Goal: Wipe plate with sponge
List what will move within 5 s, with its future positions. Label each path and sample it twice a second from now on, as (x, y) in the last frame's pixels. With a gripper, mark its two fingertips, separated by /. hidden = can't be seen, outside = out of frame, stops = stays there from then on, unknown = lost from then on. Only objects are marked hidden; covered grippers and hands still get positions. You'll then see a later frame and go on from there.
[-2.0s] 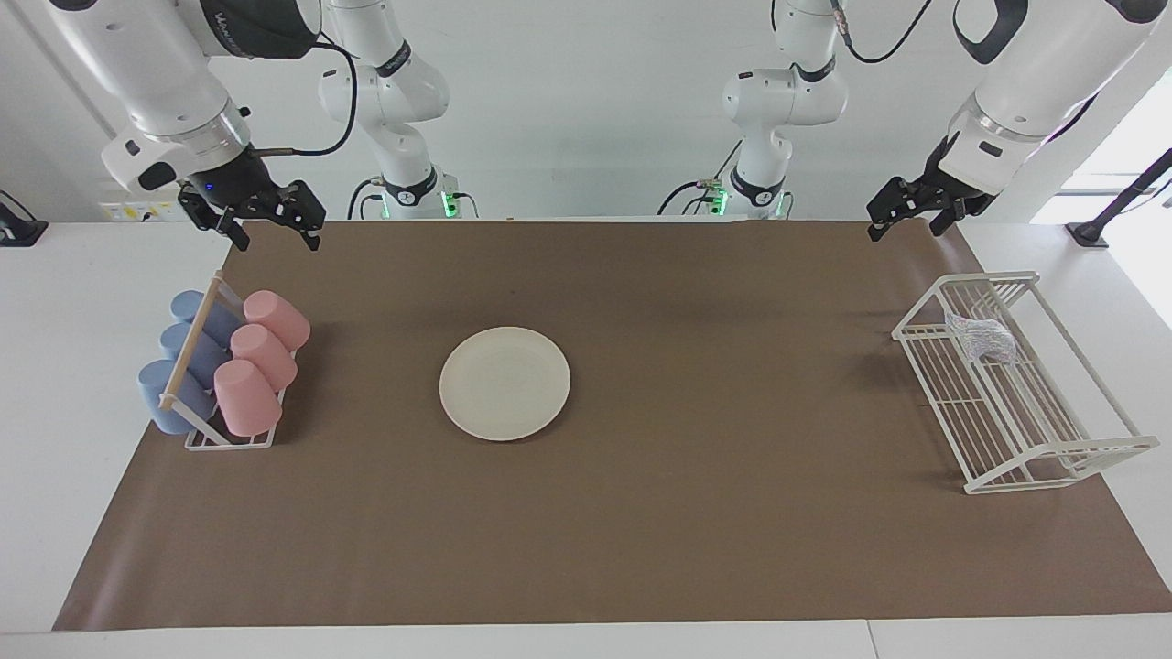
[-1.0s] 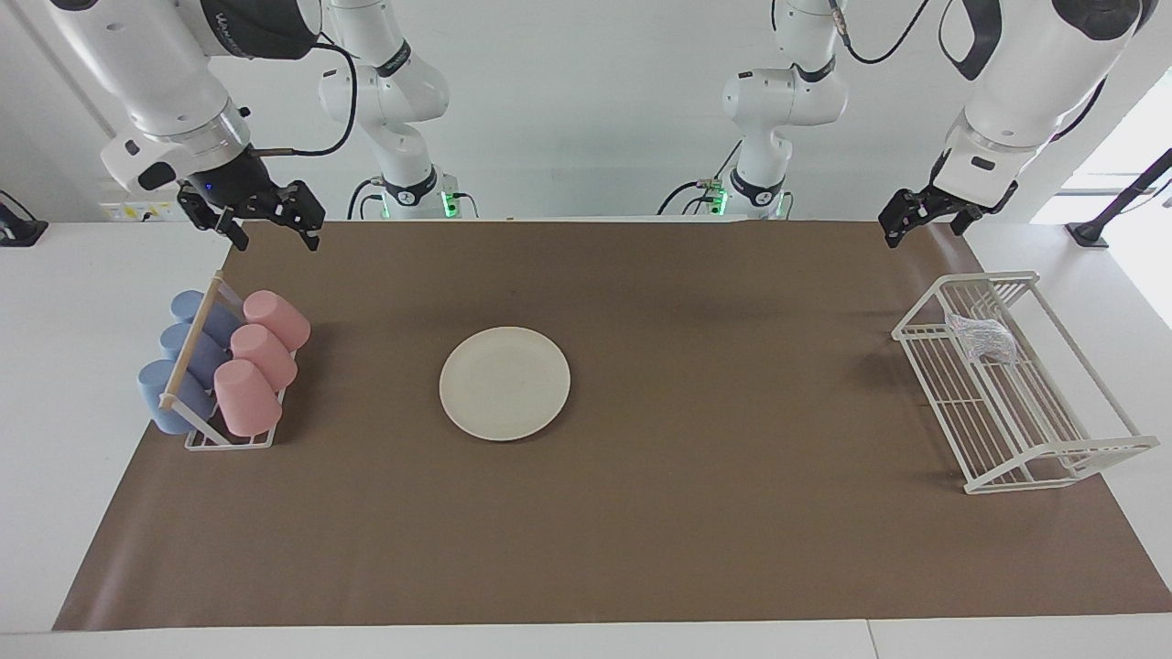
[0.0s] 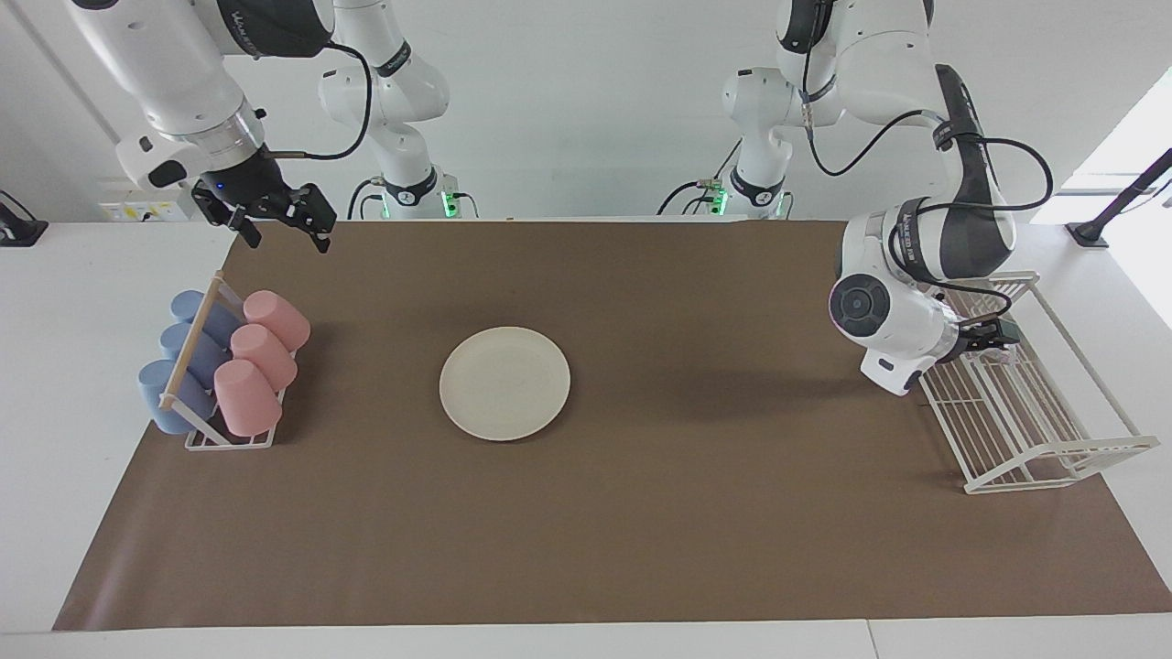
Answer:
silver mesh sponge: (983, 339) (983, 339) (990, 340) hidden (868, 275) (816, 253) (737, 229) (671, 200) (625, 182) (606, 178) (603, 176)
robot's left gripper: (941, 356)/(1005, 341) (952, 361)/(1009, 349) (982, 347)/(987, 345) (969, 340)/(973, 339) (891, 295)/(895, 294) (845, 255)/(846, 255) (767, 236)/(767, 237) (676, 200)/(676, 202) (636, 189)/(636, 191) (619, 182)/(620, 185) (616, 181)/(616, 183)
robot's right gripper: (258, 243)/(323, 248) (281, 235)/(335, 256) (327, 221)/(364, 254) (381, 203)/(403, 246) (415, 192)/(436, 236) (423, 189)/(441, 234) (441, 190)/(448, 236) (485, 179)/(490, 224) (548, 157)/(561, 197) (579, 147)/(597, 184) (584, 150)/(600, 186)

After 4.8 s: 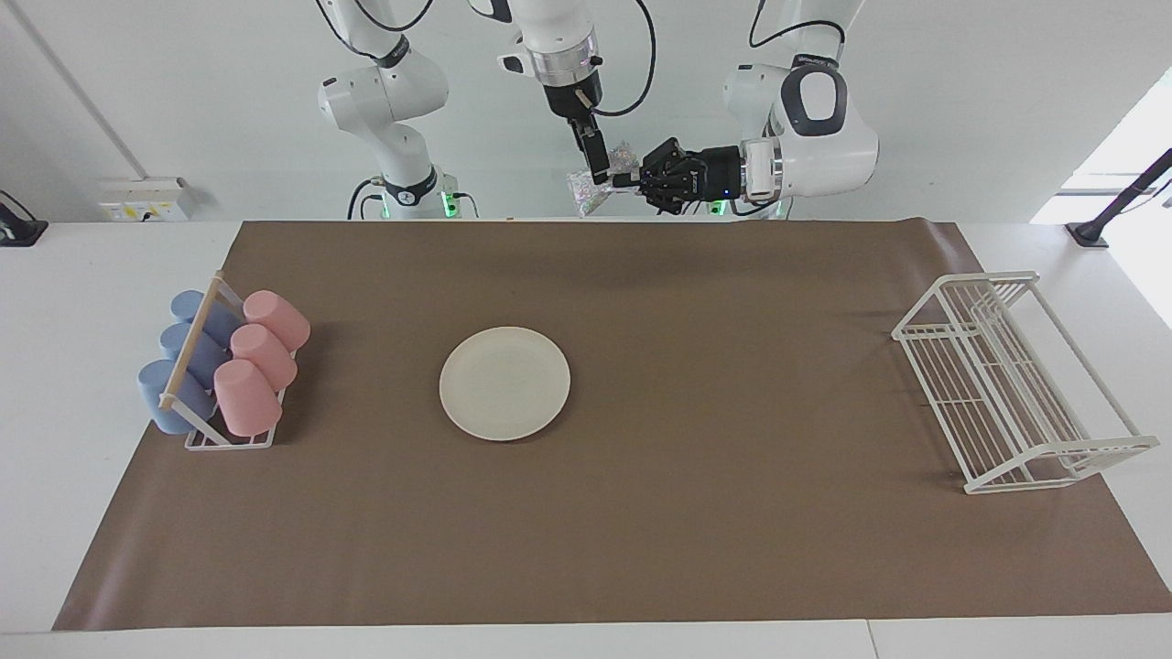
silver mesh sponge: (603, 179) (603, 172) (608, 172) (612, 172) (613, 173) (613, 175) (596, 220) (569, 301) (529, 339) (523, 351) (480, 373)
robot's left gripper: (616, 181)/(616, 184) (617, 175)/(617, 177) (620, 174)/(620, 177) (622, 174)/(622, 177) (622, 172)/(622, 175) (621, 171)/(622, 175) (628, 151)/(631, 191) (631, 161)/(640, 201) (677, 193)/(698, 225) (744, 218)/(777, 243) (789, 234)/(833, 248)
robot's right gripper: (585, 147)/(601, 183) (581, 163)/(594, 198) (589, 172)/(601, 205) (596, 173)/(609, 206) (602, 185)/(610, 201) (605, 191)/(607, 196) (591, 211)/(593, 214) (561, 320)/(563, 323) (522, 357)/(524, 361) (520, 370)/(522, 373) (474, 391)/(476, 394)

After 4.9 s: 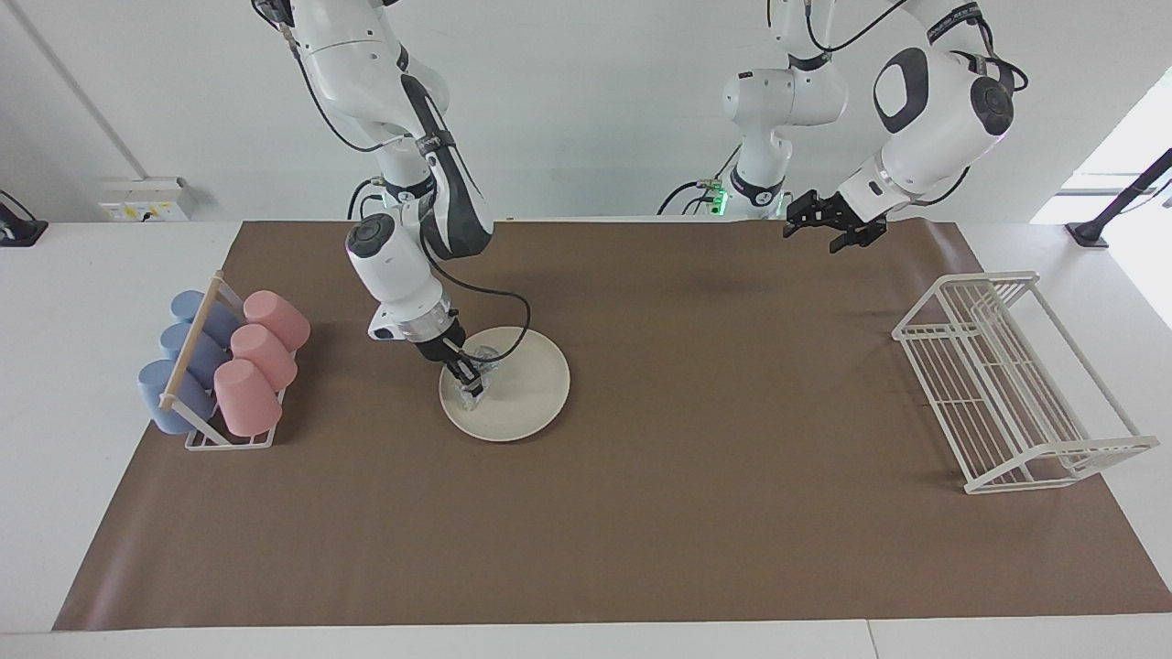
silver mesh sponge: (476, 373) (507, 368) (526, 358) (495, 370) (510, 369) (541, 352) (536, 281) (530, 211) (543, 173) (549, 184) (549, 185)
robot's left gripper: (787, 234)/(830, 248) (792, 235)/(836, 248) (793, 238)/(838, 250) (794, 239)/(839, 251) (794, 240)/(839, 252) (795, 242)/(839, 252) (771, 244)/(808, 251) (713, 219)/(732, 239) (653, 191)/(667, 219) (580, 156)/(603, 184) (586, 166)/(613, 200)
robot's right gripper: (474, 391)/(476, 394) (493, 385)/(496, 388) (528, 371)/(530, 375) (479, 392)/(481, 395) (503, 385)/(505, 388) (540, 369)/(543, 372) (533, 299)/(535, 303) (517, 217)/(519, 221) (535, 189)/(537, 193) (543, 201)/(545, 205) (543, 202)/(544, 206)

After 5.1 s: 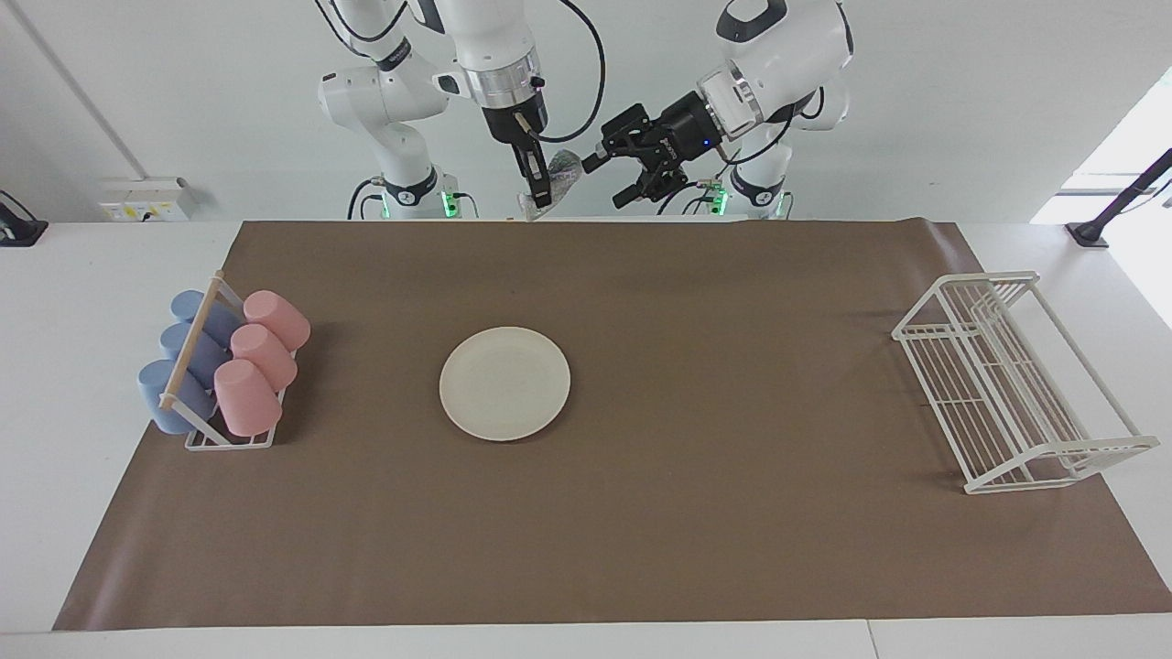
silver mesh sponge: (549, 185) (548, 185) (548, 185) (550, 187) (567, 197) (611, 223) (669, 242) (731, 245) (805, 249) (893, 263) (972, 300)
robot's left gripper: (585, 166)/(613, 200) (565, 155)/(594, 190) (560, 170)/(563, 173) (561, 171)/(563, 173) (579, 181)/(581, 183) (625, 207)/(627, 208) (675, 226)/(677, 227) (731, 226)/(734, 226) (796, 226)/(799, 225) (873, 249)/(876, 247) (953, 288)/(956, 286)
robot's right gripper: (543, 202)/(544, 206) (543, 202)/(544, 206) (542, 202)/(543, 207) (540, 199)/(544, 210) (485, 195)/(518, 226) (384, 230)/(437, 242) (316, 250)/(378, 247) (274, 270)/(340, 263) (277, 267)/(342, 263) (274, 257)/(339, 255) (256, 246)/(320, 247)

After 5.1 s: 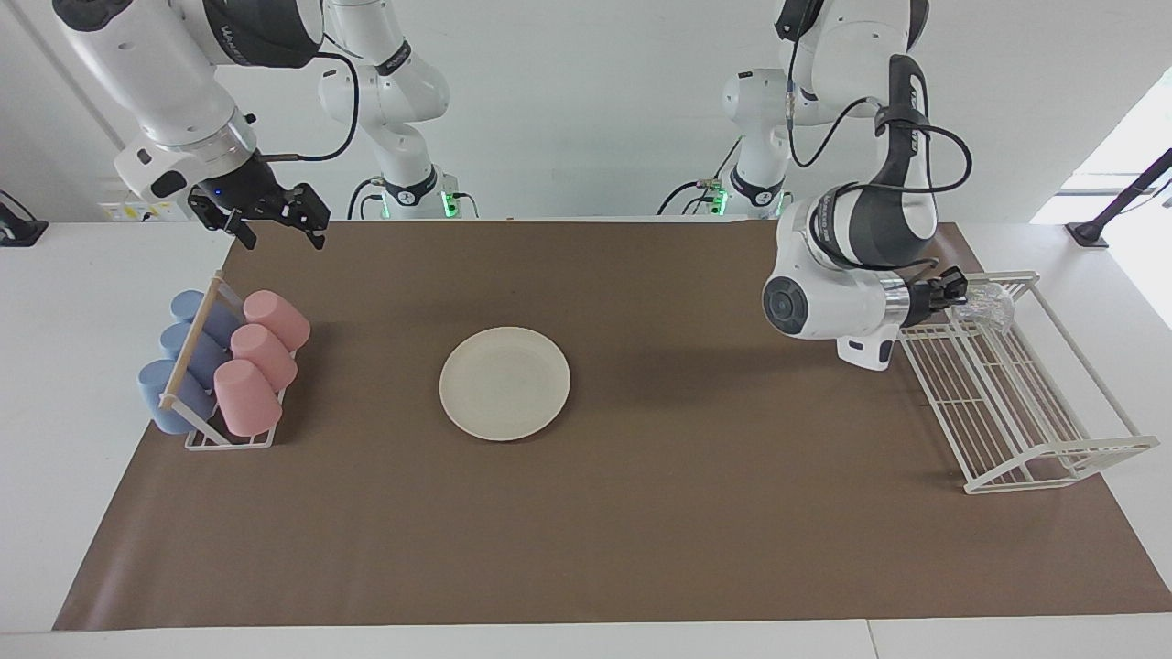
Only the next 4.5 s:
silver mesh sponge: (982, 306) (987, 335) stops
robot's left gripper: (959, 297)/(962, 294) (966, 331)/(969, 329) (967, 334)/(970, 332) (970, 339)/(982, 330) (951, 354)/(997, 317) (931, 366)/(980, 329) (907, 319)/(957, 284) (871, 243)/(925, 227) (874, 218)/(927, 205) (873, 226)/(926, 214)

